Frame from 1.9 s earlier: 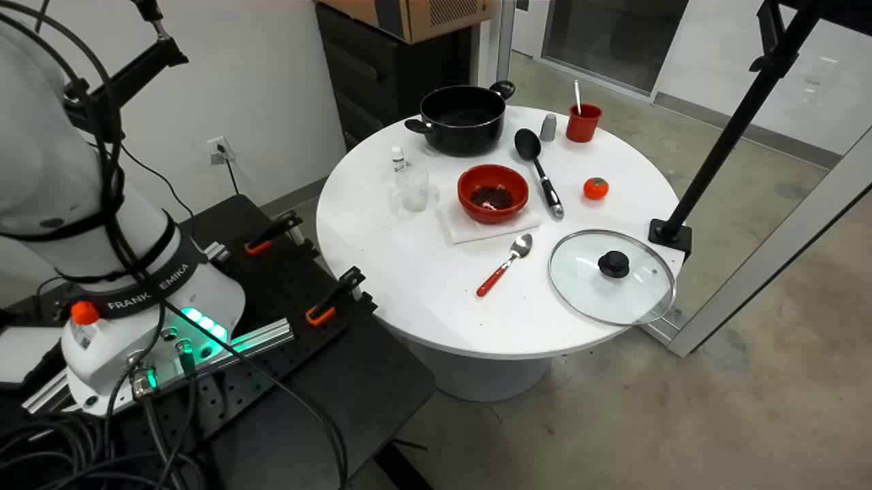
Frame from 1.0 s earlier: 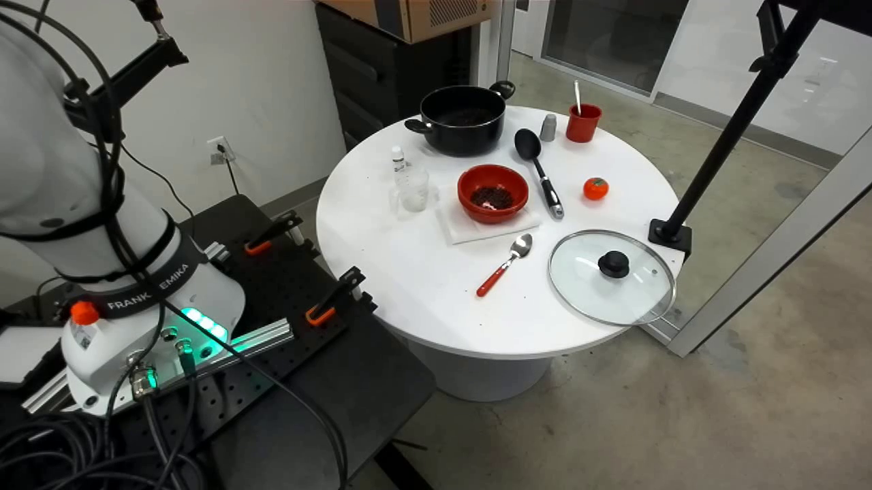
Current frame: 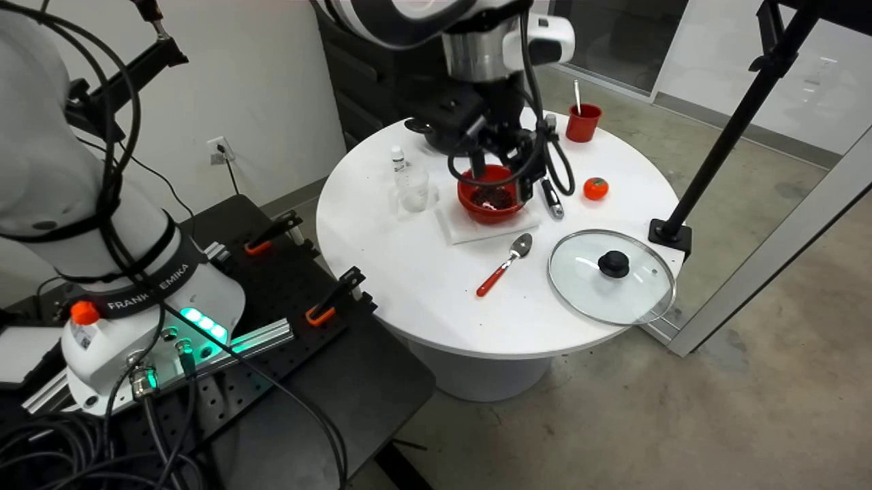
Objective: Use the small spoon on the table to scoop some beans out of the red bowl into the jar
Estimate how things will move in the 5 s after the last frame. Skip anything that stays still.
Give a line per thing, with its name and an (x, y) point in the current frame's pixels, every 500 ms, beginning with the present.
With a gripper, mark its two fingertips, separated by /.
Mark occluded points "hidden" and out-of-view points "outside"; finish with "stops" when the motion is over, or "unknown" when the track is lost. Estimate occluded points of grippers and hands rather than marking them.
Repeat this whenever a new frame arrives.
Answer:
gripper: (527, 196)/(485, 175) (515, 255)/(472, 235) (511, 282)/(467, 265) (508, 286)/(469, 267) (516, 274)/(479, 256) (513, 295)/(477, 276) (504, 303)/(476, 287) (496, 296)/(487, 290) (496, 295)/(475, 282) (487, 289)/(480, 285) (484, 283)/(477, 277)

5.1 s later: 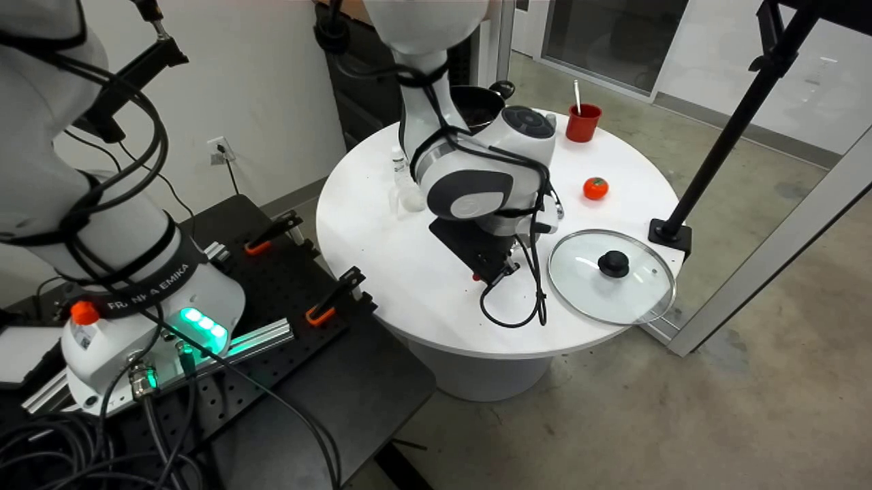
small red-handled spoon: (508, 253) (524, 227) (519, 188) (498, 166) (489, 169) (494, 176) (498, 184) (500, 189) stops
gripper: (485, 279)/(479, 273) (500, 251)/(494, 244) (501, 214)/(493, 208) (483, 190)/(473, 186) (473, 188)/(463, 185) (480, 178)/(470, 177) (489, 186)/(480, 184) (487, 207)/(478, 207) (489, 205)/(480, 206) (500, 199)/(492, 203) (488, 199)/(480, 202)

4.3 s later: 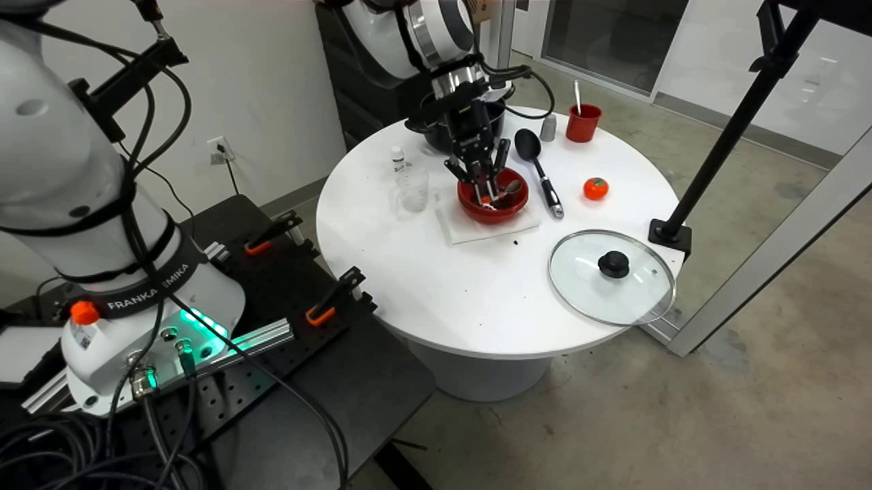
small red-handled spoon: (499, 193) (497, 194) (495, 195) (493, 196) (494, 199) (495, 201) (496, 204) (496, 208) (496, 211) (493, 204) (493, 199)
gripper: (496, 199)/(488, 202) (496, 201)/(487, 204) (484, 198)/(476, 201) (494, 202)/(486, 207) (488, 215)/(480, 219) (489, 214)/(481, 219) (492, 208)/(485, 212) (492, 209)/(485, 213) (491, 220)/(484, 224) (489, 212)/(482, 216) (488, 201)/(481, 205)

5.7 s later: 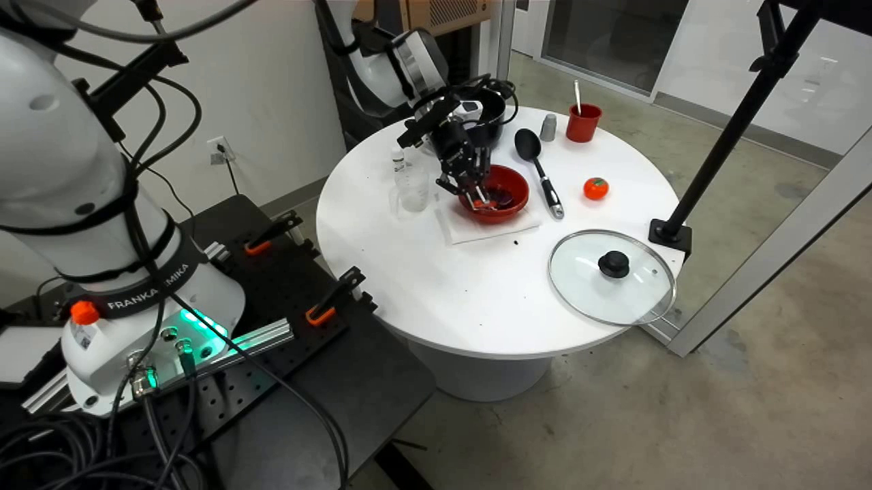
small red-handled spoon: (489, 200) (486, 201) (483, 202) (475, 204) (469, 206) (469, 204) (469, 199) (471, 195) (472, 190) (471, 178) (477, 161)
small portion of dark beans: (492, 197) (492, 197) (490, 196) (486, 195) (482, 195) (483, 193) (485, 190) (487, 183) (488, 176) (488, 163) (495, 146)
gripper: (488, 203)/(481, 207) (485, 202)/(478, 207) (480, 205)/(473, 210) (469, 213)/(461, 216) (460, 219)/(451, 220) (458, 217)/(450, 216) (457, 213)/(449, 211) (457, 212)/(449, 210) (458, 210)/(451, 207) (457, 197)/(450, 194) (463, 185)/(455, 182)

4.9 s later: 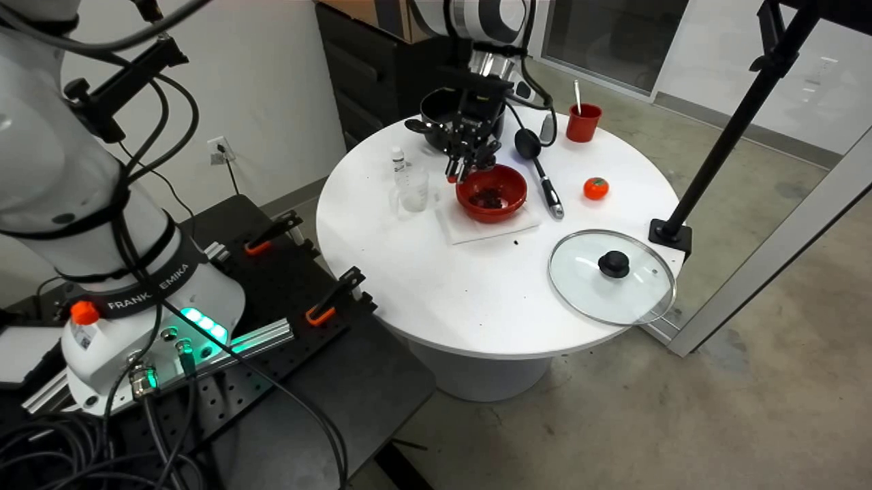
small red-handled spoon: (476, 162) (482, 159) (475, 155) (464, 155) (446, 164) (428, 173) (411, 180) (402, 181) stops
small portion of dark beans: (493, 147) (500, 143) (493, 138) (481, 139) (461, 150) (440, 162) (421, 171) (413, 172) stops
gripper: (461, 185)/(453, 182) (467, 184)/(459, 181) (464, 173)/(456, 170) (450, 182)/(442, 179) (435, 191)/(426, 188) (423, 193)/(414, 191) (405, 196)/(396, 196) (395, 196)/(386, 196) stops

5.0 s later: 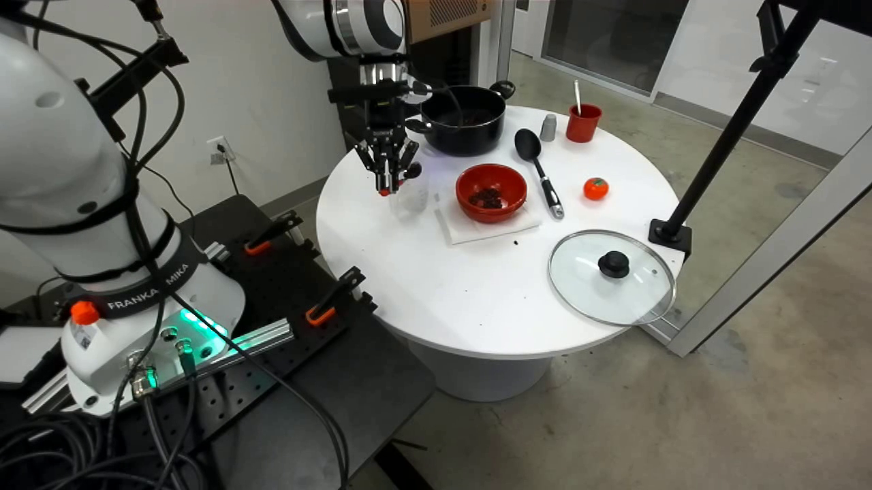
small portion of dark beans: (413, 170) (414, 170) (415, 170) (416, 170) (416, 168) (414, 165) (412, 178) (412, 191) (413, 198) stops
gripper: (395, 194)/(387, 194) (395, 194)/(387, 194) (396, 194)/(388, 195) (396, 193)/(388, 193) (394, 190)/(386, 191) (394, 182)/(386, 185) (389, 174)/(381, 177) stops

